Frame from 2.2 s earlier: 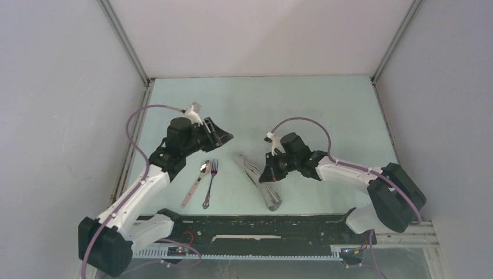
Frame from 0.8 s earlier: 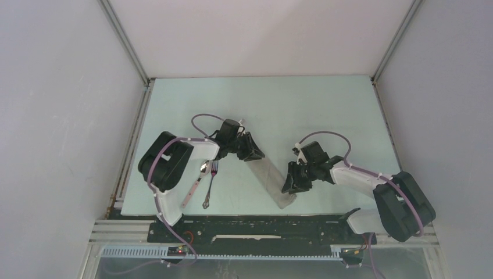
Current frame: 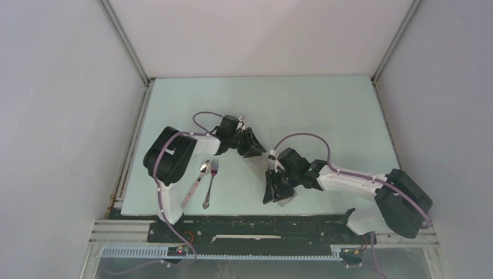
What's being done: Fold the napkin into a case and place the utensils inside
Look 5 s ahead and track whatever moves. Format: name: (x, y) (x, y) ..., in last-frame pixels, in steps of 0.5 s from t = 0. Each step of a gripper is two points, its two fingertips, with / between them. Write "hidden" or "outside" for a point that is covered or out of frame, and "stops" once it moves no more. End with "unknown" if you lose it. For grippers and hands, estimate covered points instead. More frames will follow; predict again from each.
grey folded napkin: (270, 176) (270, 165) (282, 150) (291, 147) (301, 152) (311, 156) (312, 156) (312, 156) (312, 156) (312, 156) (317, 156)
robot's left gripper: (260, 154)/(265, 151) (250, 144)/(258, 141) (245, 141)/(259, 136) (262, 153)/(274, 151) (311, 192)/(323, 190) (275, 180)/(286, 175) (273, 176)/(285, 173) (273, 174)/(285, 171) (266, 167)/(277, 167) (254, 173)/(265, 174) (251, 174)/(261, 176)
robot's right gripper: (264, 202)/(272, 201) (266, 201)/(276, 200) (301, 130)/(311, 135) (307, 151)/(318, 157) (324, 148)/(335, 155) (304, 137)/(310, 144) (304, 126)/(309, 134) (303, 122)/(309, 129) (293, 159)/(309, 155) (303, 172)/(314, 168) (308, 168)/(315, 165)

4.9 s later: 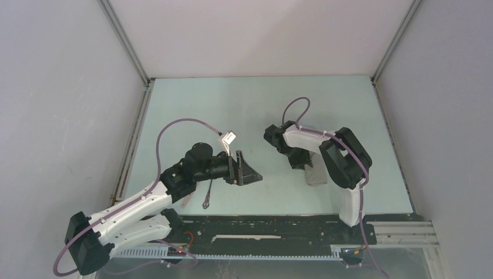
grey folded napkin: (313, 156) (331, 155) (352, 155) (356, 157) (359, 159) stops
pink-handled spoon: (196, 183) (196, 183) (196, 183) (196, 183) (196, 183) (196, 183) (196, 183) (197, 184) (200, 171) (233, 170) (242, 170)
robot's left gripper: (251, 174)/(262, 176) (250, 173)/(259, 176) (250, 174)/(259, 178) (250, 174)/(258, 179) (220, 167)/(236, 165) (191, 173)/(208, 174) (195, 175)/(205, 176) (199, 177)/(202, 177) (197, 164)/(197, 164) (234, 159)/(234, 159) (238, 161)/(247, 156)
robot's right gripper: (307, 167)/(314, 165) (320, 165)/(320, 165) (352, 168)/(352, 168) (356, 171)/(361, 168) (303, 161)/(318, 156) (273, 175)/(285, 171) (283, 182)/(295, 178) (282, 182)/(293, 179) (275, 180)/(286, 177) (239, 177)/(246, 175) (240, 175)/(240, 175)

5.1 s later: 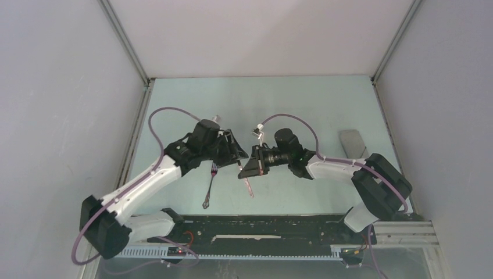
pink-handled spoon: (243, 170) (243, 170) (245, 168) (244, 169) (244, 171) (253, 165) (325, 124) (351, 116) (350, 128) (350, 134) (353, 139)
robot's left gripper: (236, 160)/(246, 155) (234, 149)/(234, 149) (233, 148)/(233, 148) (231, 152)/(231, 152) (231, 152)/(231, 152) (230, 153)/(231, 153) (205, 140)/(225, 140) (207, 147)/(227, 152) stops
robot's right gripper: (239, 175)/(239, 175) (239, 178)/(239, 178) (230, 164)/(239, 161) (238, 169)/(243, 165) (236, 168)/(242, 164) (240, 167)/(240, 167) (324, 121)/(324, 121) (349, 111)/(349, 111) (347, 122)/(347, 122) (346, 129)/(346, 129) (351, 135)/(351, 135)

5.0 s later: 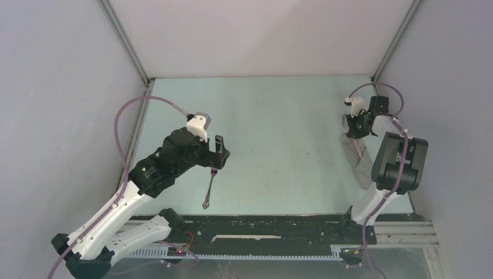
pink-handled spoon: (354, 139) (354, 139) (356, 143) (358, 147) (360, 151) stops
robot's left gripper: (207, 146)/(229, 152) (207, 146)/(229, 152) (207, 148)/(229, 154) (207, 148)/(229, 154) (208, 148)/(229, 154) (208, 148)/(229, 154) (208, 148)/(229, 155) (208, 148)/(229, 155) (209, 148)/(230, 155) (192, 154)/(212, 150) (204, 159)/(219, 158)
robot's right gripper: (351, 135)/(351, 135) (351, 134)/(351, 134) (353, 136)/(353, 136) (355, 142)/(355, 142) (358, 146)/(358, 146) (360, 149)/(360, 149) (359, 150)/(364, 148) (356, 145)/(362, 143) (334, 130)/(345, 128) (263, 153)/(281, 150) (252, 180)/(269, 175)

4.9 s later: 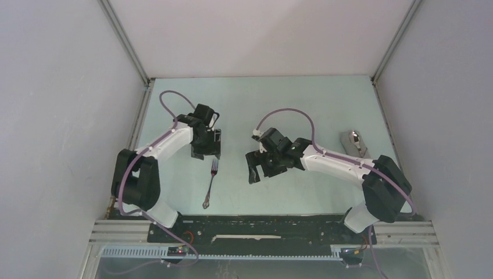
purple metal fork: (210, 183) (210, 183) (213, 184) (218, 186) (223, 187) (229, 184) (233, 177) (233, 172) (232, 169) (231, 171) (230, 174)
robot's left gripper: (204, 159)/(219, 158) (210, 164)/(219, 164) (212, 165)/(217, 165) (217, 168)/(221, 167) (220, 170)/(224, 169) (215, 164)/(230, 157) (224, 157)/(231, 153) (228, 156)/(228, 156) (224, 151)/(224, 151) (223, 154)/(223, 154) (222, 155)/(222, 155)
robot's right gripper: (252, 180)/(269, 174) (244, 179)/(263, 179) (242, 181)/(261, 181) (227, 185)/(241, 184) (221, 187)/(225, 188) (224, 184)/(224, 184) (227, 176)/(227, 176) (225, 174)/(227, 175) (221, 168)/(227, 165) (224, 169)/(229, 166) (225, 170)/(229, 168)

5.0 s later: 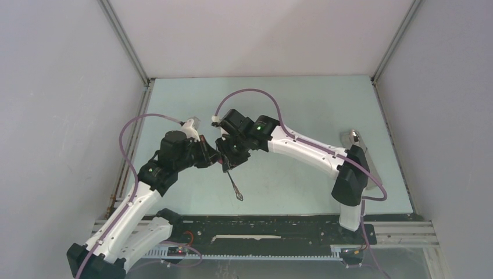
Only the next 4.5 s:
purple metal fork: (230, 174) (241, 167) (291, 142) (345, 129) (350, 136) (351, 144) (354, 152) (358, 158) stops
robot's left gripper: (222, 155)/(222, 155) (222, 155)/(222, 155) (207, 144)/(221, 143) (206, 143)/(221, 146) (207, 147)/(223, 150) stops
robot's right gripper: (226, 169)/(230, 167) (226, 168)/(226, 168) (290, 135)/(290, 135) (345, 121)/(345, 121) (348, 132)/(348, 132) (348, 142)/(348, 142) (352, 149)/(352, 149) (356, 153)/(356, 153) stops

